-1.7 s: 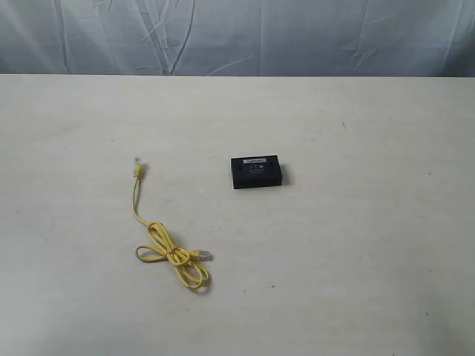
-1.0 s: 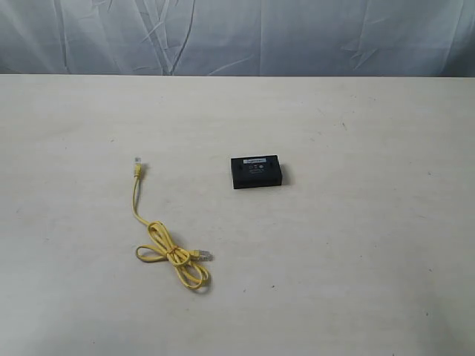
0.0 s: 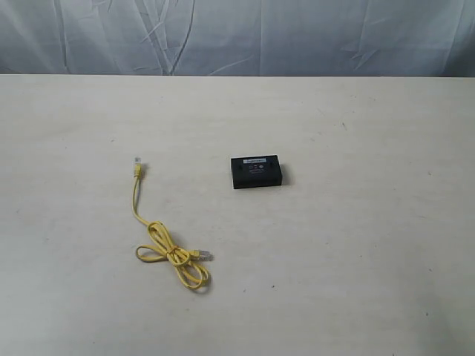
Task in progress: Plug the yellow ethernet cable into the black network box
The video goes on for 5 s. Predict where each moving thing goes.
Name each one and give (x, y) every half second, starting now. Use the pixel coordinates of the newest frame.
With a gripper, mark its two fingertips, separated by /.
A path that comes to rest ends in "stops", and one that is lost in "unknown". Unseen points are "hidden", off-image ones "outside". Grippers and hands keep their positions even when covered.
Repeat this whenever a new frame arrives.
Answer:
yellow ethernet cable: (168, 245) (168, 245) (168, 245) (168, 245) (168, 245) (168, 245) (168, 245) (168, 245) (168, 245) (164, 246) (139, 251)
robot's left gripper: outside outside outside outside (113, 168)/(113, 168) (135, 185)/(136, 185) (132, 190)/(140, 190) (127, 197)/(146, 198) (127, 196)/(145, 197) (129, 198)/(145, 199) (134, 196)/(137, 196)

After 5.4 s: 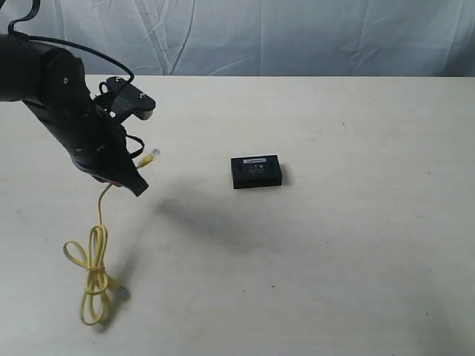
yellow ethernet cable: (99, 260) (101, 264) (100, 272) (100, 272) (100, 272) (100, 272) (102, 269) (103, 270) (104, 269) (106, 267) (107, 265)
robot's left gripper: (122, 181)/(124, 183) (155, 187)/(156, 189) (156, 206)/(157, 209) (156, 206)/(157, 208) (156, 206)/(157, 208) (157, 205)/(158, 207) (158, 203)/(159, 205) (162, 205)/(163, 207) (163, 204)/(164, 206) (165, 203)/(166, 205) (165, 201)/(166, 203)
robot's right gripper: outside outside outside outside outside outside (325, 107)/(325, 107) (262, 135)/(262, 135) (273, 164)/(273, 164) (277, 165)/(277, 165) (245, 159)/(245, 159)

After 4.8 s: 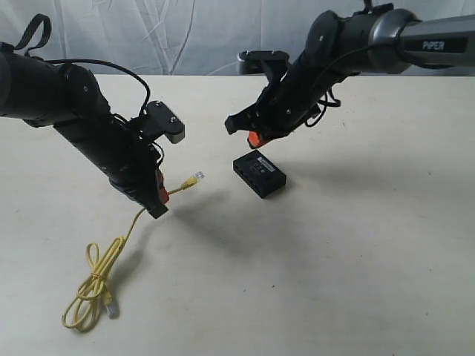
yellow ethernet cable: (107, 265) (107, 265) (107, 265) (106, 268) (111, 268) (132, 269) (154, 265) (161, 271) (164, 268) stops
black network box: (260, 174) (264, 179) (271, 184) stops
robot's left gripper: (165, 201)/(166, 203) (165, 200)/(166, 202) (165, 200)/(166, 202) (165, 201)/(166, 203) (167, 208)/(168, 210) (198, 211)/(199, 213) (218, 210)/(219, 212) (222, 218)/(223, 220) (225, 215)/(226, 217) (224, 215)/(225, 216) (226, 209)/(227, 211)
robot's right gripper: (252, 144)/(252, 144) (250, 165)/(250, 165) (256, 173)/(256, 173) (287, 163)/(287, 163) (289, 175)/(289, 175) stops

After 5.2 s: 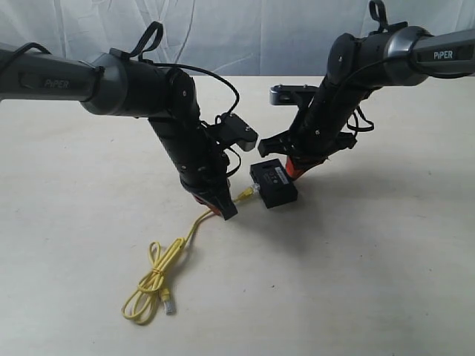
yellow ethernet cable: (166, 266) (167, 265) (167, 265) (168, 263) (169, 260) (169, 258) (167, 256) (168, 255) stops
robot's left gripper: (224, 211)/(225, 213) (225, 211)/(226, 212) (225, 211)/(226, 213) (226, 208)/(227, 210) (225, 207)/(226, 209) (222, 208)/(223, 210) (224, 205)/(225, 207) (225, 205)/(226, 207) (227, 202)/(228, 204) (227, 201)/(228, 203) (225, 195)/(232, 208)
robot's right gripper: (288, 177)/(288, 177) (288, 177)/(288, 177) (289, 177)/(289, 177) (289, 176)/(289, 176) (290, 176)/(290, 176) (280, 174)/(280, 174) (280, 175)/(280, 175) (282, 176)/(282, 176) (288, 176)/(288, 176) (310, 159)/(310, 159) (313, 153)/(313, 153)

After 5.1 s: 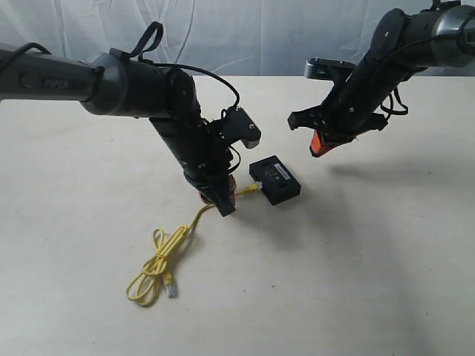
robot's left gripper: (224, 193)/(233, 211) (184, 144)/(193, 153) (89, 103)/(89, 103) outside outside outside outside outside outside outside outside
robot's right gripper: (313, 153)/(313, 153) (317, 144)/(317, 144) (354, 126)/(354, 126) (469, 171)/(469, 171) outside outside outside outside outside outside outside

